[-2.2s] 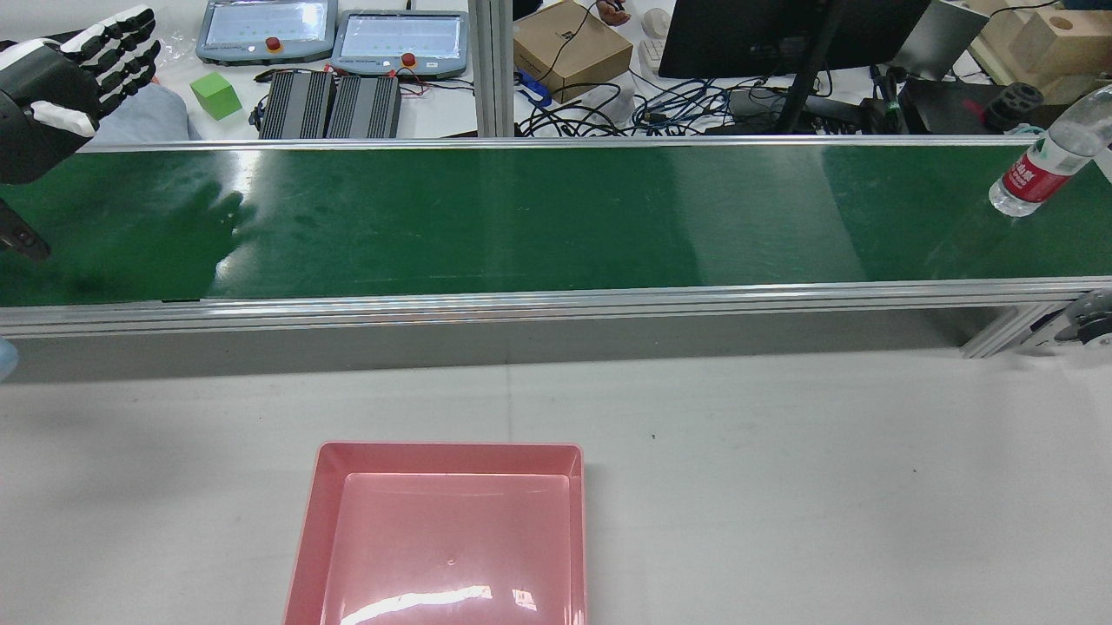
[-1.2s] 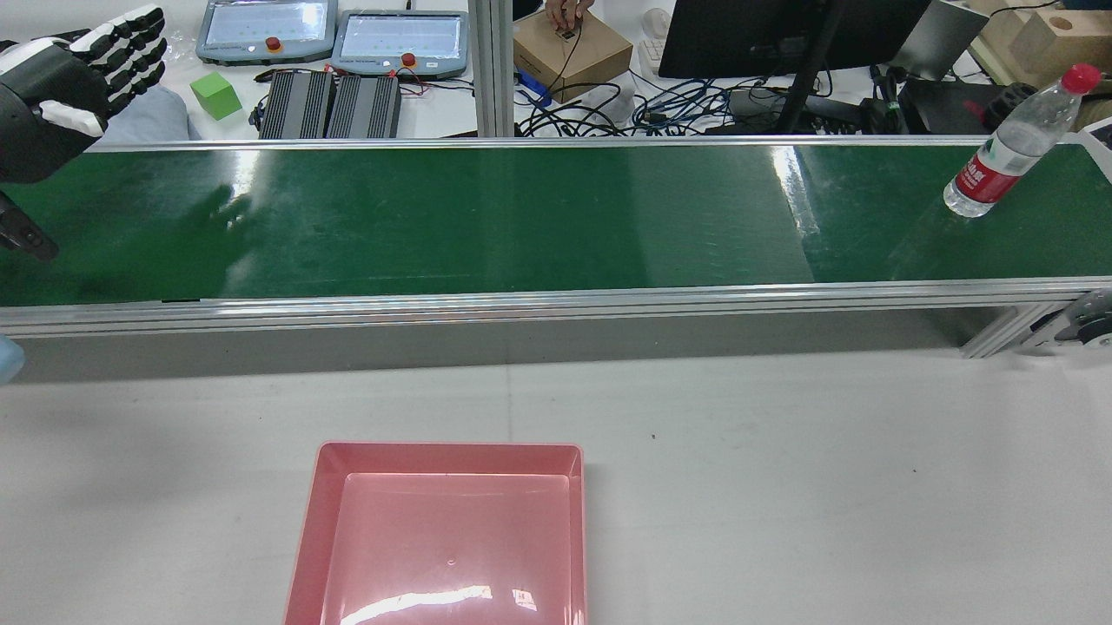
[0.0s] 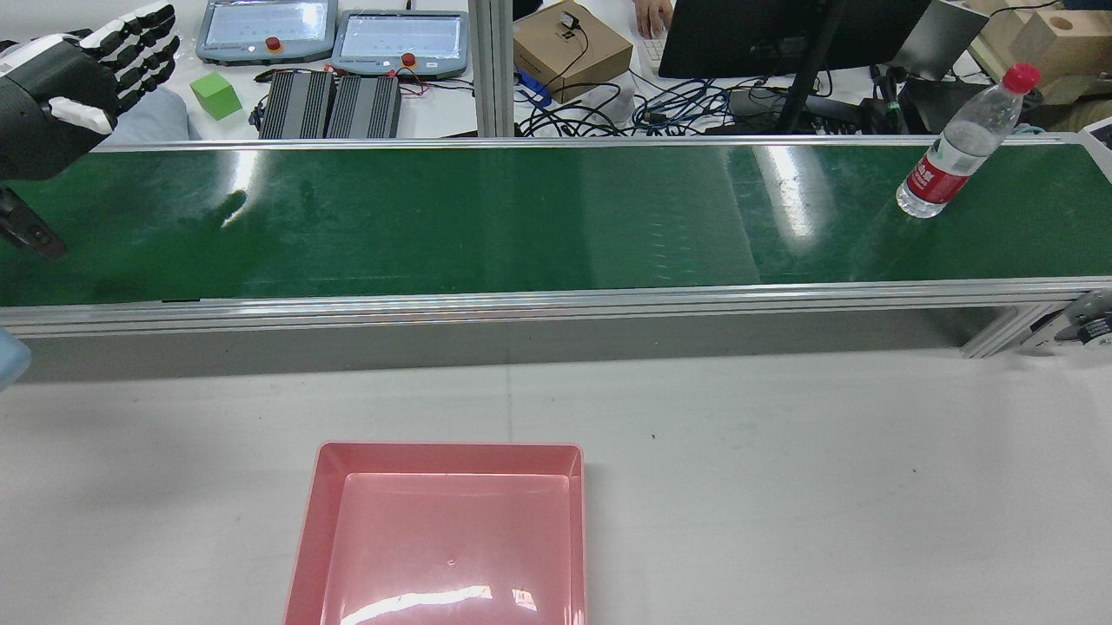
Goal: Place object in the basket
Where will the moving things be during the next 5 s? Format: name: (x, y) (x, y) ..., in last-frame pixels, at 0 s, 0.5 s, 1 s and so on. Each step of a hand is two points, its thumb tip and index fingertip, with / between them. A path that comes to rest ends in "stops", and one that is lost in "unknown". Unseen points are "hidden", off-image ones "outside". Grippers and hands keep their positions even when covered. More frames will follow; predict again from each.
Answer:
clear plastic bottle with red cap and label: (963, 146) (928, 146) (906, 146) (880, 146) (858, 146) (838, 146) (808, 146) (779, 146) (755, 146) (731, 146) (708, 146)
black and white robot hand: (109, 128)/(172, 7) (109, 128)/(172, 7) (108, 127)/(172, 4) (105, 126)/(171, 2) (104, 127)/(169, 3) (105, 129)/(169, 4) (144, 149)/(197, 26) (161, 157)/(201, 36) (159, 154)/(188, 35) (161, 154)/(182, 35) (177, 158)/(202, 38)
human hand: (669, 21)/(657, 36) (669, 21)/(659, 35) (670, 20)/(659, 34) (671, 18)/(661, 32) (672, 16)/(664, 31) outside (589, 17)/(566, 30) (594, 14)/(580, 23) (602, 8)/(601, 13) (608, 4)/(619, 7) (606, 7)/(626, 12)

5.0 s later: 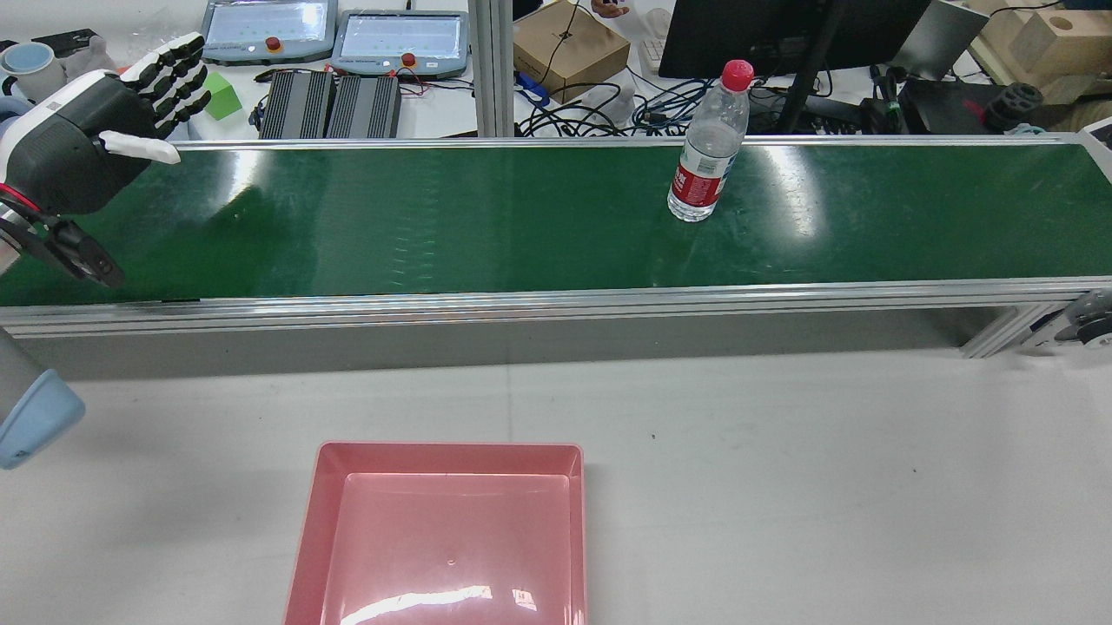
clear plastic bottle with red cap and label: (709, 146) (683, 146) (658, 146) (631, 146) (596, 147) (562, 147) (533, 148) (512, 148) (489, 148) (456, 148) (423, 148)
black and white robot hand: (177, 158)/(201, 38) (184, 162)/(209, 42) (192, 165)/(217, 45) (198, 168)/(223, 48) (195, 165)/(214, 40) (191, 162)/(204, 32) (199, 162)/(208, 30) (218, 173)/(227, 44) (236, 179)/(245, 50) (251, 183)/(255, 53) (267, 188)/(266, 56)

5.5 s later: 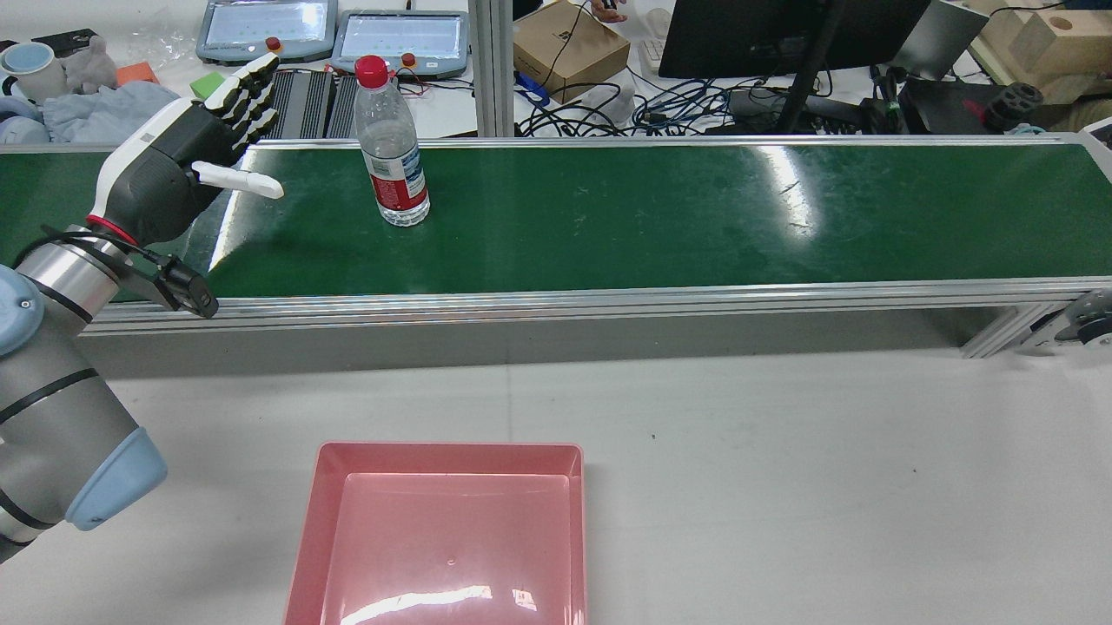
clear plastic bottle with red cap and label: (391, 148) (365, 148) (339, 148) (306, 147) (277, 145) (217, 135) (234, 137) (261, 188) (276, 308) (264, 352) (260, 391)
black and white robot hand: (281, 193)/(276, 59) (299, 195)/(289, 67) (317, 197)/(302, 75) (328, 188)/(320, 66) (312, 149)/(301, 51) (248, 128)/(253, 110) (260, 132)/(266, 120) (284, 189)/(290, 178) (293, 320)/(308, 308) (287, 372)/(332, 349) (297, 409)/(352, 319)

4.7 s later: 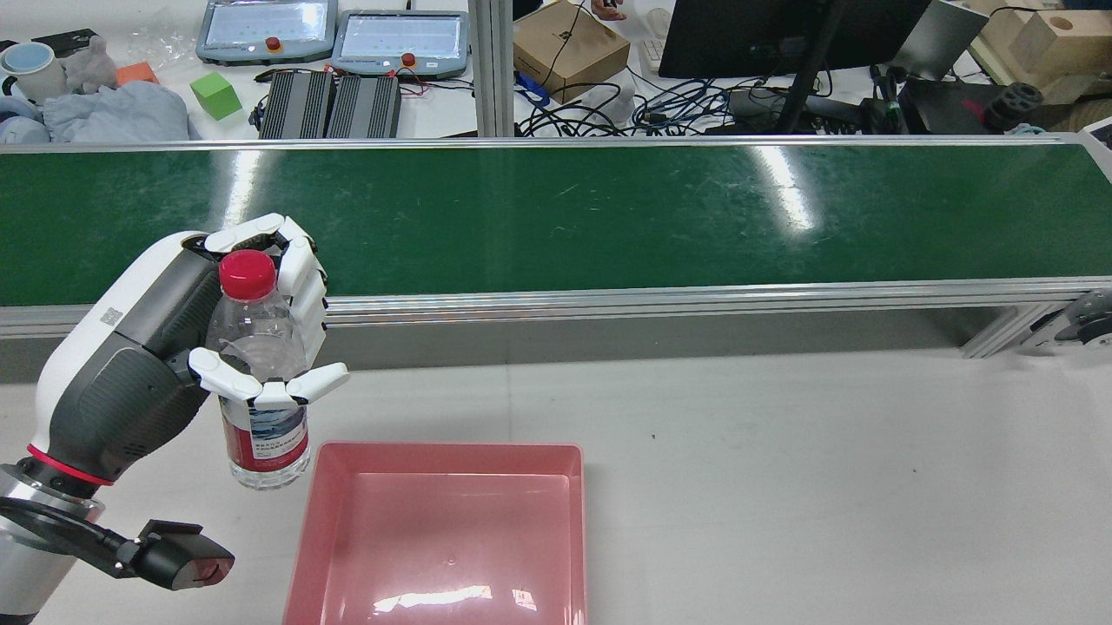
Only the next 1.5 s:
clear plastic bottle with red cap and label: (259, 373) (266, 411) (450, 571) (453, 569)
black and white robot hand: (285, 398)/(344, 370) (306, 419)/(360, 273) (260, 389)/(364, 239) (252, 389)/(358, 226)

